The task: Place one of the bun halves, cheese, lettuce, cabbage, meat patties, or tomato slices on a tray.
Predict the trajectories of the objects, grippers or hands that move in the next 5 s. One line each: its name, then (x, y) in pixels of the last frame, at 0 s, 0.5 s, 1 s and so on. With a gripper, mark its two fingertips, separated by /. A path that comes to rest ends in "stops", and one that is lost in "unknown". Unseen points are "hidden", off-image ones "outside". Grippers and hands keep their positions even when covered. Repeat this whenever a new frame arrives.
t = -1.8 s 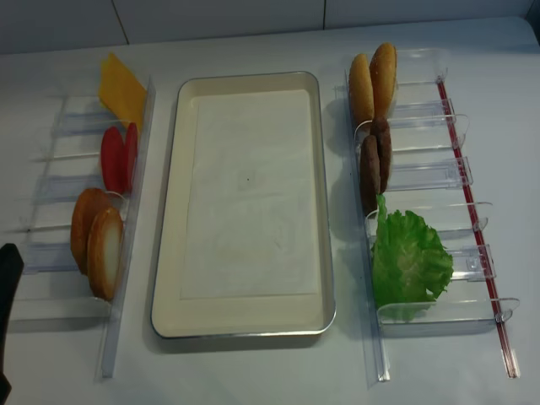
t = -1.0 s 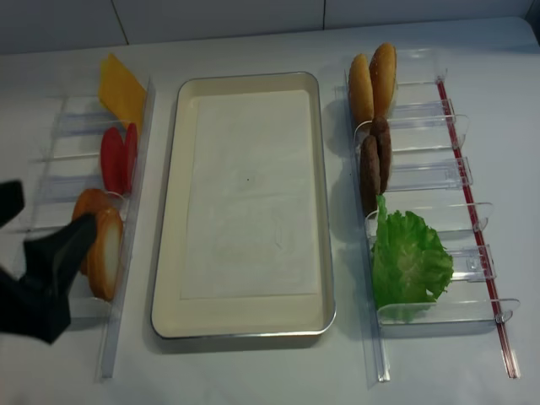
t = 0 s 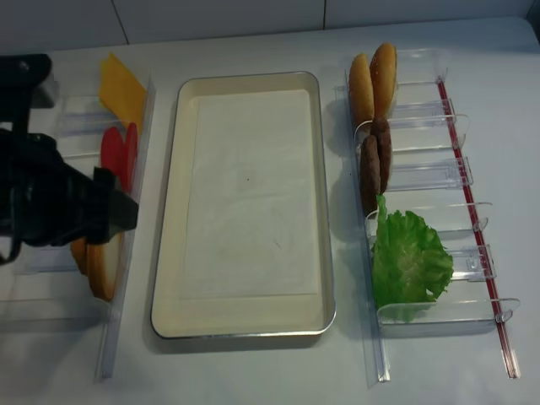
bun half with pale cut face: (105, 252) (105, 252) (105, 252) (105, 252) (106, 254) (111, 254) (134, 236) (188, 207) (242, 215) (261, 227) (257, 232)
black robot gripper: (135, 214)/(89, 209) (137, 228)/(91, 223) (139, 237)/(92, 233) (131, 241)/(92, 238) (115, 243)/(94, 240) (112, 242)/(95, 240) (131, 225)/(115, 227) (183, 198)/(168, 205) (236, 204)/(222, 211) (255, 217)/(243, 224) (248, 225)/(238, 230)

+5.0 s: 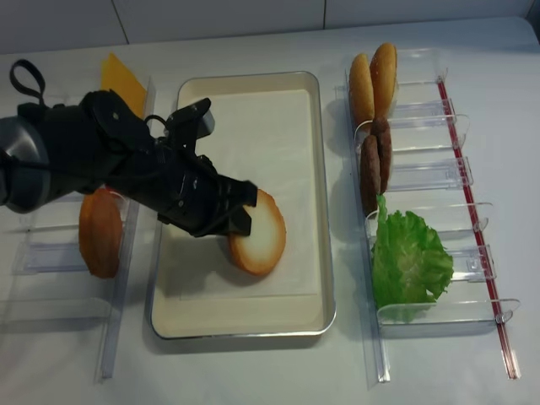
bun half with pale cut face: (256, 232) (254, 238) (252, 244) stops
black robot gripper: (247, 225)/(237, 230) (249, 226)/(233, 227) (251, 227)/(229, 224) (197, 174)/(178, 166) (182, 153)/(163, 144) (107, 101)/(90, 97) (20, 181)/(16, 172) (36, 307)/(25, 308) (52, 354)/(41, 358) (47, 362)/(39, 365) (43, 365)/(36, 368)

